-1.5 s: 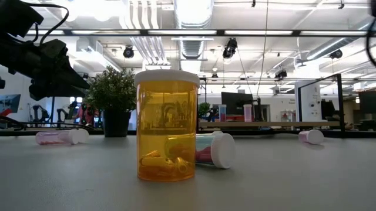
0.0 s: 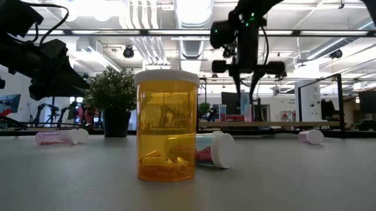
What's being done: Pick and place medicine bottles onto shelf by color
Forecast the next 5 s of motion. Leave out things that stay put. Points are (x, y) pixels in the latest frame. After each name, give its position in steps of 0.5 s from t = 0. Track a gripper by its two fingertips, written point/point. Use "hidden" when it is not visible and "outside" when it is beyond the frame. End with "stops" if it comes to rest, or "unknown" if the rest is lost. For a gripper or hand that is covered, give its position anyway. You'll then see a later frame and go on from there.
blue medicine bottle: (246, 104) (238, 107) (231, 110) (225, 112) (221, 113) stops
robot's right gripper: (240, 99)/(248, 100) (224, 109)/(231, 109) (219, 109)/(226, 109) (222, 109)/(229, 109) (218, 108)/(225, 109) (217, 108)/(226, 109) (214, 93)/(230, 95) (226, 60)/(241, 63) (242, 44)/(255, 55) (257, 32)/(265, 50) (271, 39)/(277, 56)

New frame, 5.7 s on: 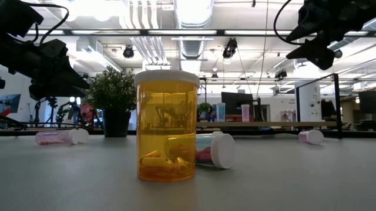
robot's left gripper: (82, 96)/(87, 90) (82, 96)/(87, 90) (91, 84)/(95, 76) (98, 35)/(99, 22) (106, 31)/(103, 14) (113, 23)/(109, 2) (119, 27)/(117, 4) (129, 17)/outside outside (169, 19)/outside (186, 32)/(201, 11)
robot's right gripper: (285, 43)/(286, 58) (283, 51)/(284, 66) (282, 59)/(284, 72) (281, 67)/(284, 79) (281, 74)/(284, 86) (285, 68)/(287, 81) (298, 73)/(298, 86) (311, 102)/(311, 112) (316, 113)/(316, 122) (314, 110)/(314, 119) (314, 109)/(314, 119)

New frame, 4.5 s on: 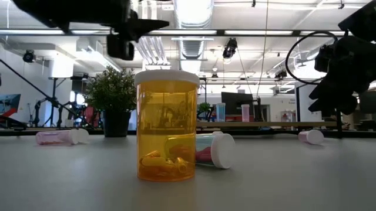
robot's left gripper: (169, 19)/outside (186, 32)/(201, 11) (55, 33)/(89, 30) outside/(2, 35) outside outside outside (1, 105)/(31, 105) (116, 107)/(137, 106) (165, 112)/(180, 110) (174, 117)/(186, 116)

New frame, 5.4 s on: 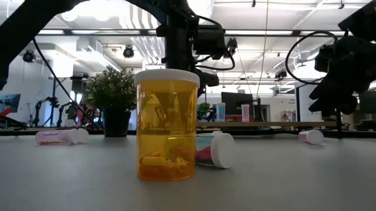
orange medicine bottle: (167, 125) (167, 125) (167, 125) (167, 125) (167, 125) (167, 125) (165, 124) (167, 114) (188, 83) (189, 107) (186, 120)
robot's left gripper: (172, 122)/(184, 122) (177, 122)/(194, 121) (165, 96)/(196, 89) (139, 87)/(189, 74) (119, 100)/(201, 72) (108, 122)/(214, 89) (127, 123)/(193, 104) (147, 112)/(190, 101) (179, 86)/(206, 78) (173, 108)/(194, 105) (175, 120)/(195, 118)

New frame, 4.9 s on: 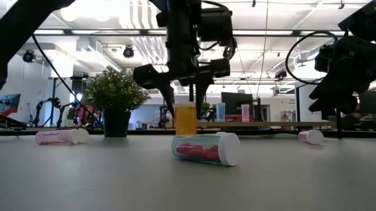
robot's left gripper: (174, 118)/(195, 115) (176, 120)/(196, 118) (173, 120)/(201, 117) (161, 83)/(198, 74) (81, 54)/(127, 53) outside outside outside outside outside (53, 111)/(67, 110)

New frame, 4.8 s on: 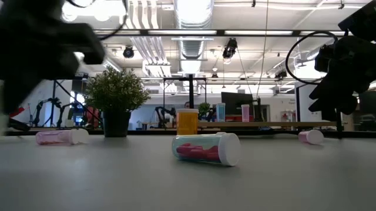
pale yellow medicine bottle: (1, 110) (103, 112) (138, 119) (160, 123) (161, 127) stops
robot's left gripper: outside/(2, 113) (102, 114)/(112, 114) (143, 118)/(150, 118) (157, 123)/(163, 123) (159, 125)/(165, 125) (158, 115)/(172, 113) (137, 60)/(148, 55) (104, 49)/(114, 42) (105, 49)/(113, 38) (109, 51)/(114, 37) (108, 57)/(112, 42)

